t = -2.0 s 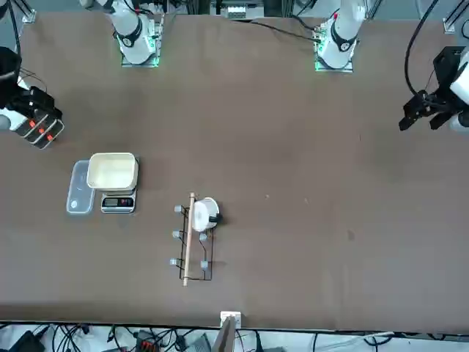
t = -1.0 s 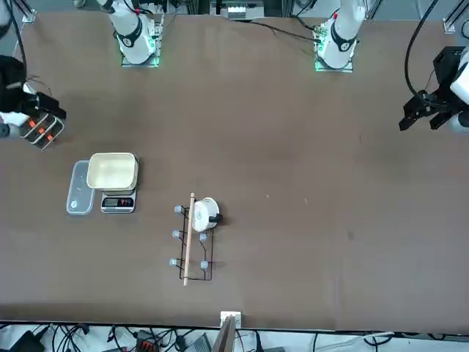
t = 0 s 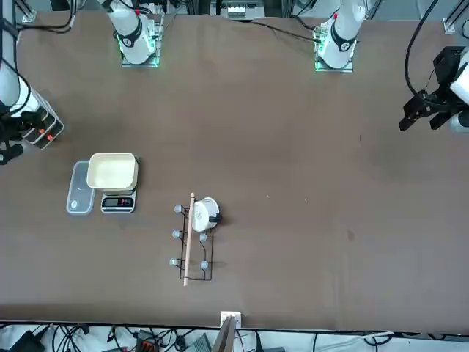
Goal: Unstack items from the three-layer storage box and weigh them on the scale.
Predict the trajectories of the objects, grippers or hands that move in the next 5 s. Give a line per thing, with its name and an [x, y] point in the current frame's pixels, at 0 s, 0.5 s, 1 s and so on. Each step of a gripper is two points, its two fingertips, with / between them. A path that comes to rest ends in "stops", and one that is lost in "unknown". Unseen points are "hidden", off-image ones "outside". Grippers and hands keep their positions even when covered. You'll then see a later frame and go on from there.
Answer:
translucent top drawer with red handle: [26, 114] [26, 114] [26, 114] [26, 114] [26, 114] [26, 114] [26, 114] [26, 115] [27, 116] [35, 128] [39, 133]
left gripper: [41, 115]/[45, 126] [32, 112]/[42, 127] [31, 109]/[43, 125] [30, 107]/[42, 123] [31, 106]/[42, 122] [30, 107]/[41, 122] [31, 112]/[38, 122] [32, 117]/[36, 122] [33, 119]/[37, 123] [42, 131]/[45, 134] [42, 132]/[50, 137]

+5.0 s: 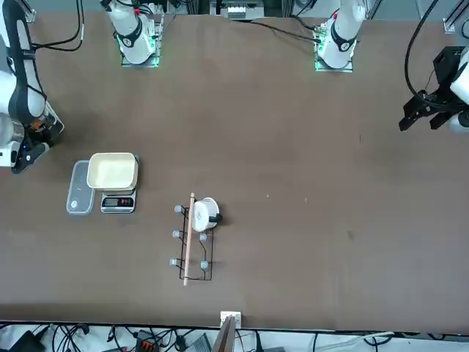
brown toy chicken drumsticks: [37, 129] [37, 129] [37, 130] [37, 130] [37, 130] [37, 130] [37, 130] [37, 130] [37, 130] [42, 133] [46, 136]
left gripper: [42, 132]/[50, 137] [38, 128]/[46, 135] [33, 123]/[42, 133] [28, 117]/[37, 129] [28, 116]/[39, 128] [32, 118]/[42, 130] [34, 120]/[45, 131] [36, 122]/[45, 133] [37, 126]/[41, 131] [42, 129]/[47, 135] [48, 133]/[52, 139]

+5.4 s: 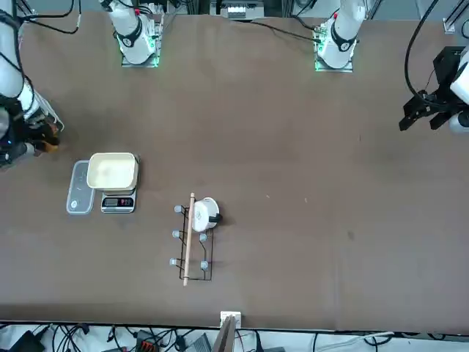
brown toy chicken drumsticks: [50, 139] [78, 151] [100, 162] [109, 168] [109, 169] [112, 171] [116, 173] stops
left gripper: [53, 135]/[56, 142] [82, 150]/[83, 156] [105, 165]/[105, 170] [114, 173]/[114, 177] [114, 173]/[114, 177] [115, 172]/[114, 179] [107, 164]/[107, 171] [88, 147]/[88, 155] [63, 133]/[66, 143] stops

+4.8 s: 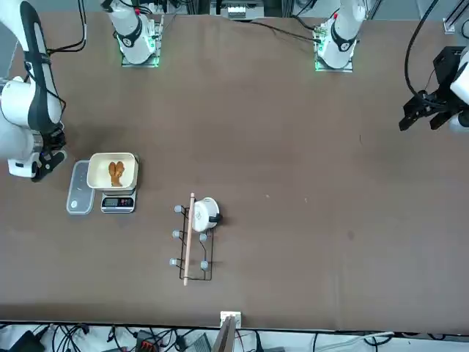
left gripper: [59, 131]/[64, 142] [56, 131]/[62, 141] [51, 129]/[58, 139] [44, 123]/[52, 133] [39, 119]/[47, 128] [36, 117]/[45, 126] [34, 115]/[42, 125] [40, 119]/[48, 130] [42, 122]/[51, 133] stops

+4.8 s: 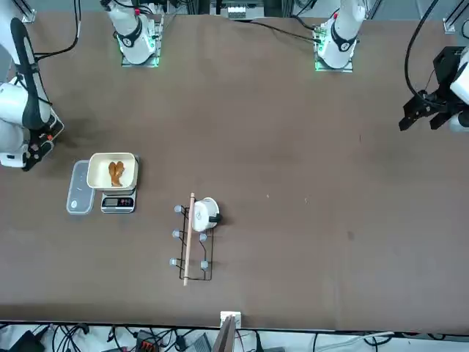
translucent middle drawer with red handle: [34, 122] [34, 122] [34, 122] [34, 122] [35, 122] [39, 128] [45, 136] [48, 141] stops
left gripper: [40, 122]/[48, 133] [40, 125]/[46, 132] [41, 127]/[45, 131] [41, 128]/[44, 131] [42, 128]/[45, 131] [47, 133]/[49, 136] [52, 141]/[55, 144] [54, 144]/[59, 150] [57, 144]/[63, 153] [58, 143]/[63, 154] [48, 134]/[55, 146]

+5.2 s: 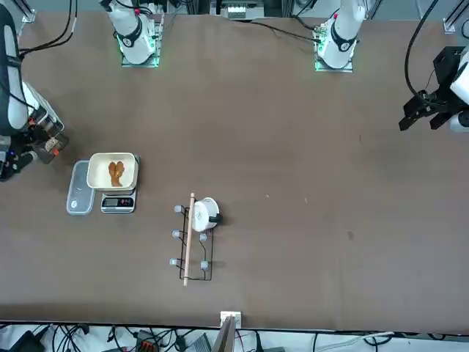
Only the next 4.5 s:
small beige food item: [50, 142] [50, 142] [50, 142] [50, 142] [50, 142] [50, 142] [50, 142] [57, 146] [64, 150] [71, 155]
left gripper: [40, 127]/[49, 139] [44, 124]/[54, 136] [46, 125]/[55, 137] [48, 128]/[55, 139] [50, 131]/[56, 141] [51, 134]/[56, 142] [51, 136]/[56, 142] [59, 139]/[63, 146] [66, 142]/[70, 149] [74, 145]/[78, 153]

